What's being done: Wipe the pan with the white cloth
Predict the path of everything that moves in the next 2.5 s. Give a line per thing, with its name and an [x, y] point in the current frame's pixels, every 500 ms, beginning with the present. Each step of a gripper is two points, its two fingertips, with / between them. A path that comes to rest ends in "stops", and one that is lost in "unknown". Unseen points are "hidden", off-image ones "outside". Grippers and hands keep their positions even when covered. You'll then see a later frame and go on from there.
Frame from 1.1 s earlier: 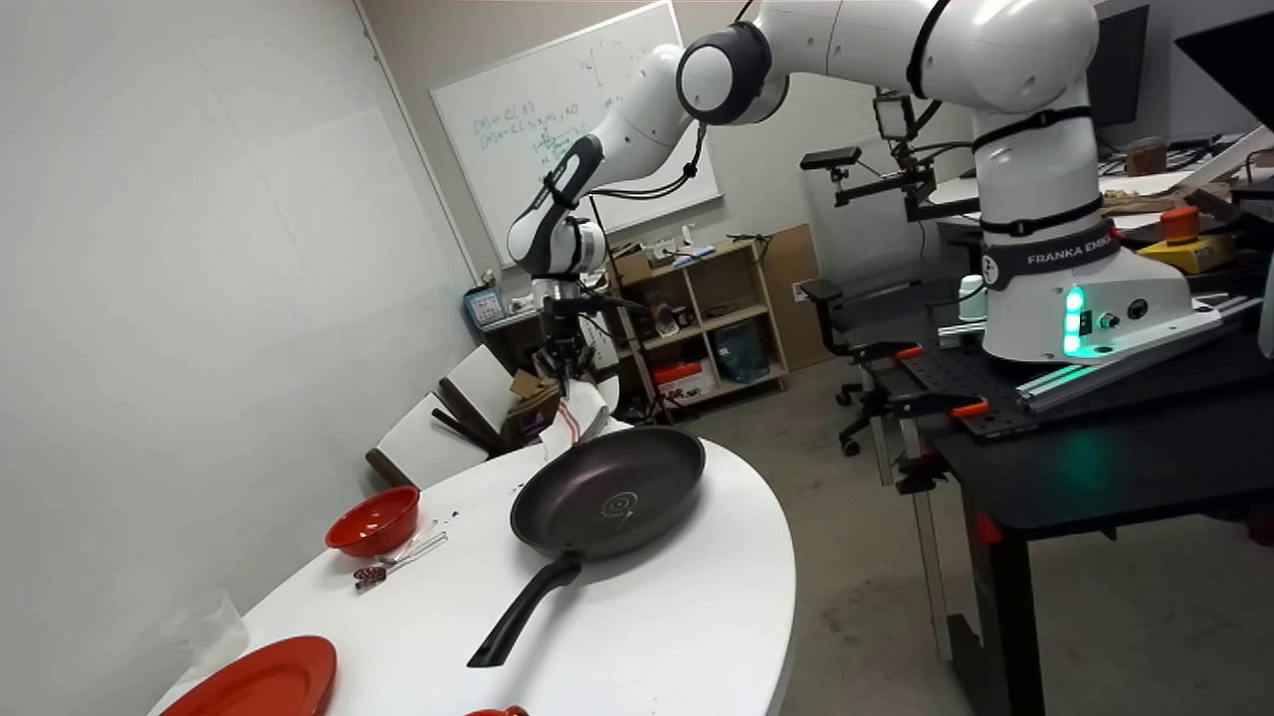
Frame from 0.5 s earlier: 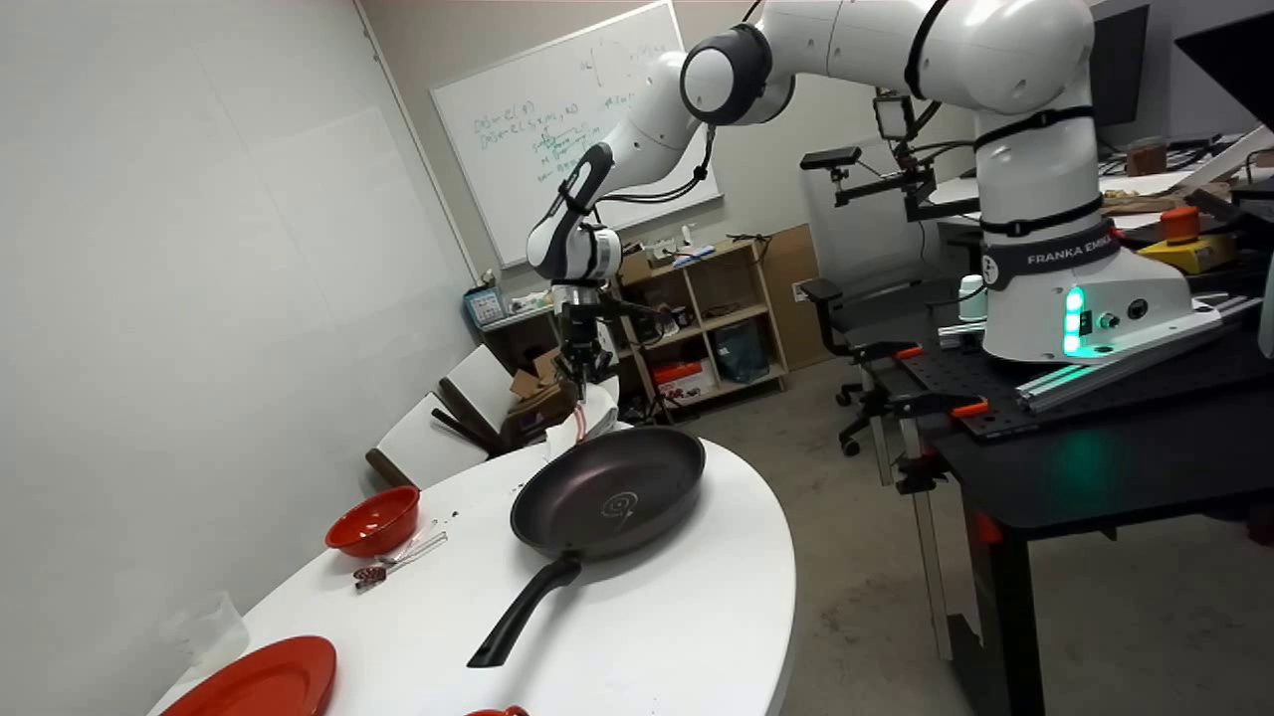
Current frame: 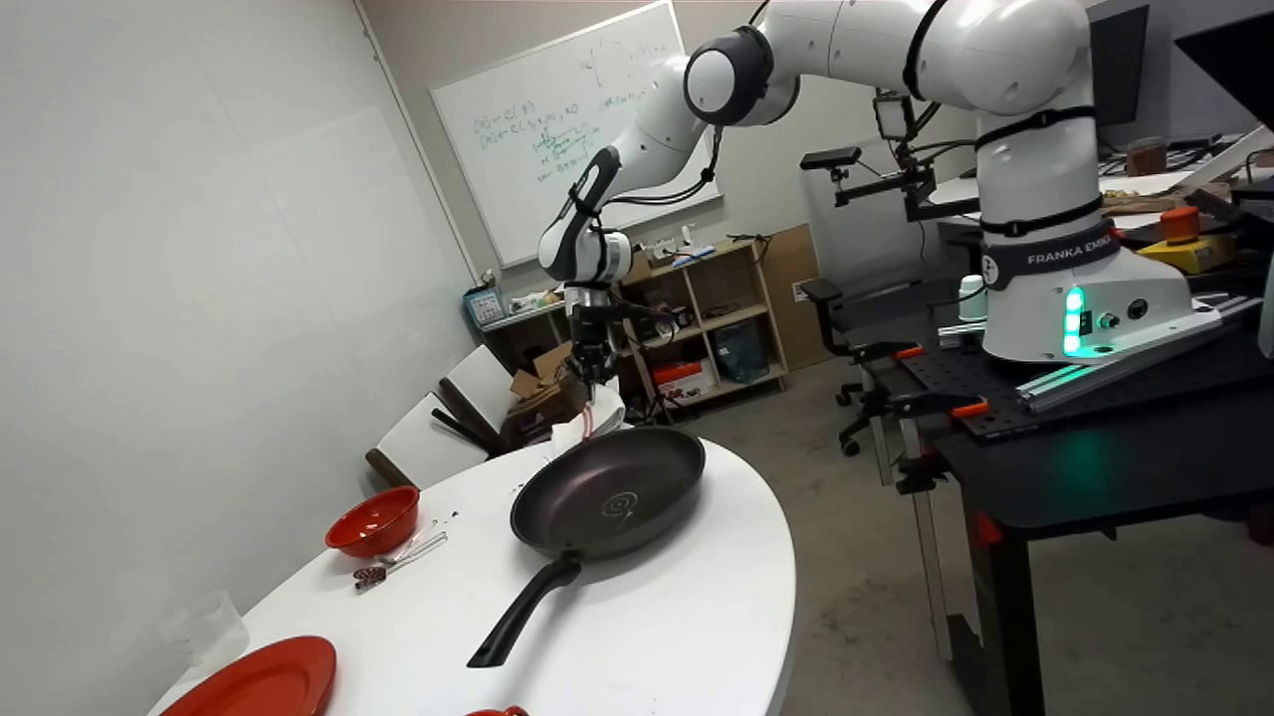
gripper: [602, 403]/[596, 403] [607, 403]/[587, 405] [614, 396]/[576, 401] [602, 379]/[563, 382] [581, 349]/[542, 355] [570, 334]/[534, 352]

